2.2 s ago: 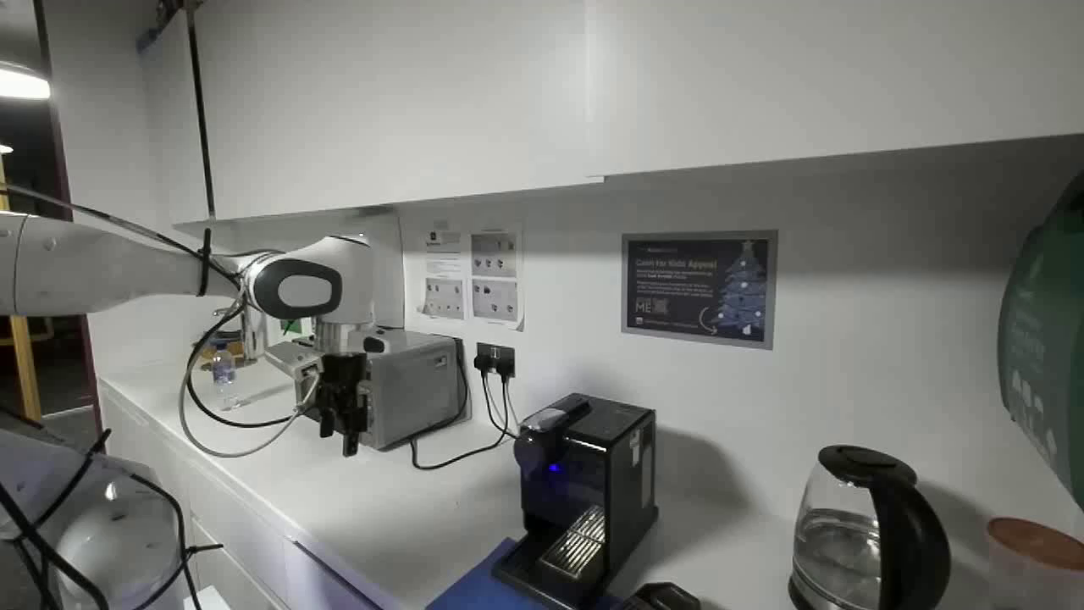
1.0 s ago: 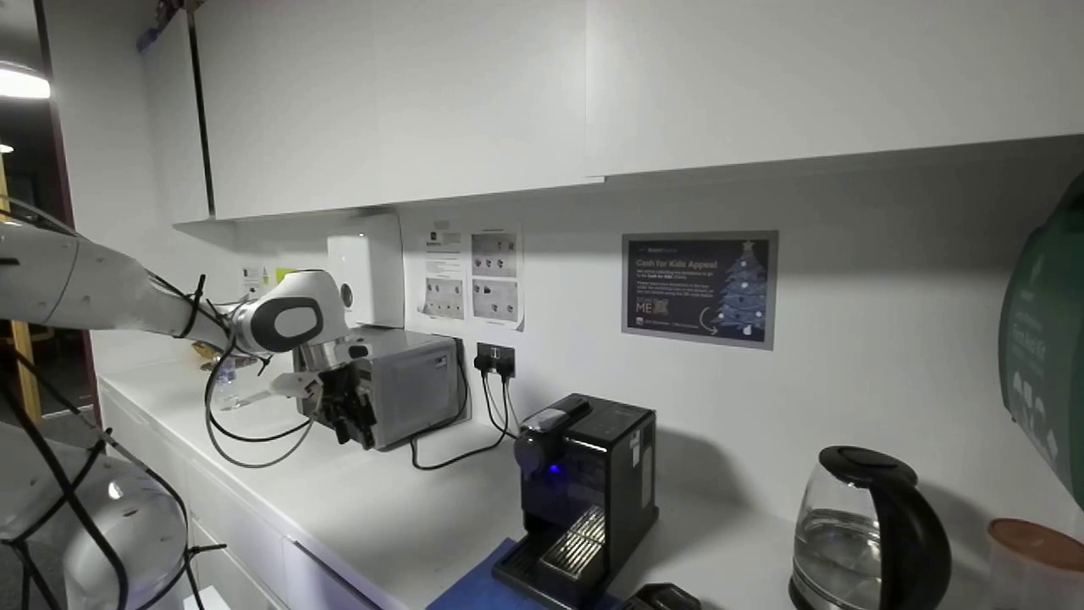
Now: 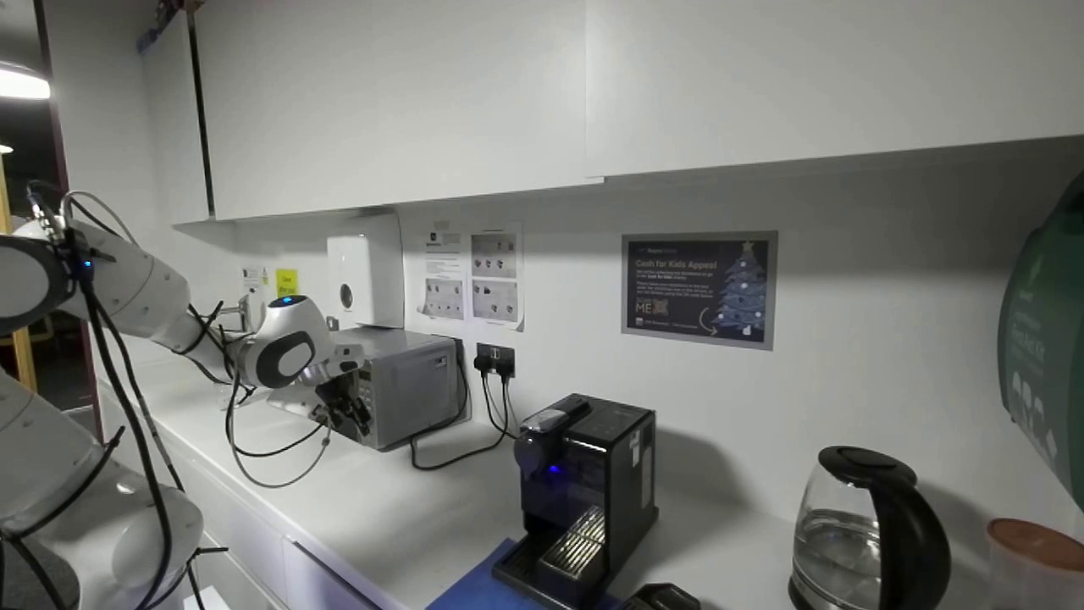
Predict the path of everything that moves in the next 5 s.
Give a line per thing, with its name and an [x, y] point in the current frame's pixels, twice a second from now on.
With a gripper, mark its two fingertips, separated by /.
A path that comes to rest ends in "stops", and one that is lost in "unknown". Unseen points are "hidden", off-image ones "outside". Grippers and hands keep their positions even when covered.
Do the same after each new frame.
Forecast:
gripper: [366, 433]/[340, 425] [345, 448]/[324, 443] [343, 454]/[340, 455] [353, 440]/[353, 440] [355, 432]/[355, 432] [355, 434]/[347, 435] [356, 434]/[347, 435] [359, 433]/[338, 435] [355, 431]/[334, 430] [354, 433]/[343, 430] [358, 431]/[358, 431]

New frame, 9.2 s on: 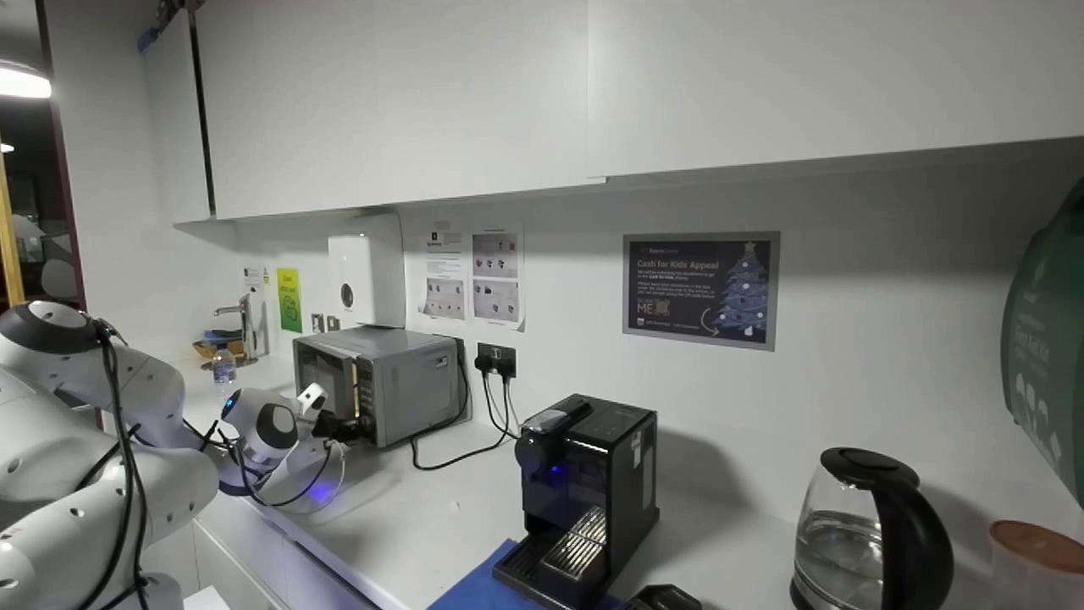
gripper: [369, 437]/[369, 437] [367, 437]/[367, 437] [362, 431]/[362, 431] [346, 427]/[346, 427] [322, 433]/[322, 433] [306, 424]/[306, 424] [297, 408]/[297, 408] [292, 399]/[292, 399] [291, 393]/[290, 392] [291, 380]/[290, 380] [304, 368]/[304, 368]

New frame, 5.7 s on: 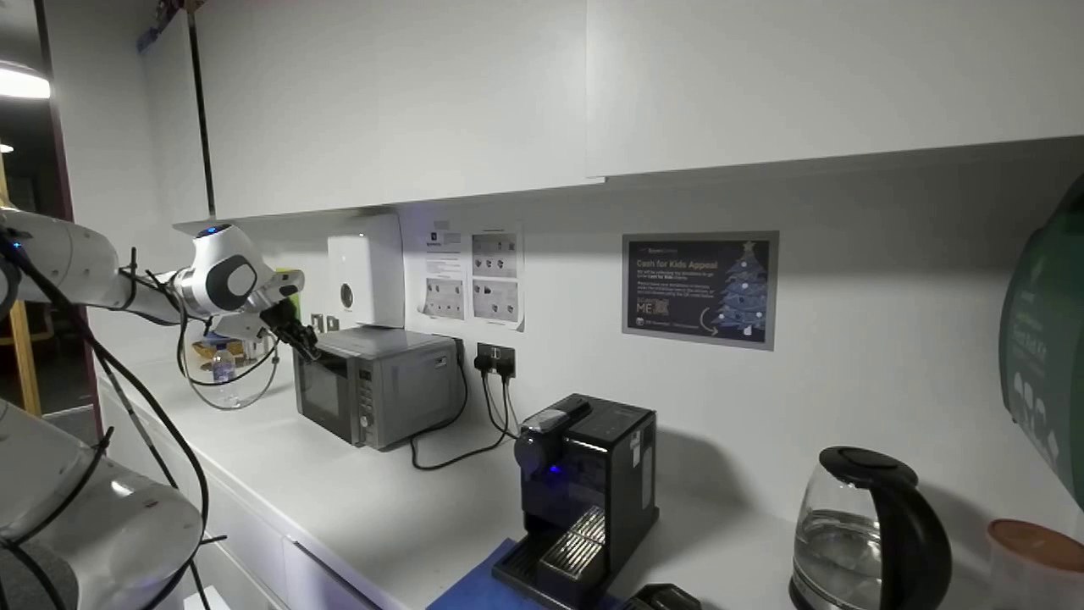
gripper: [318, 356]/[308, 354] [326, 354]/[303, 350] [329, 352]/[305, 348] [329, 352]/[305, 348] [329, 352]/[305, 348] [331, 350]/[302, 348] [334, 348]/[300, 348] [338, 348]/[301, 351] [348, 346]/[311, 352] stops

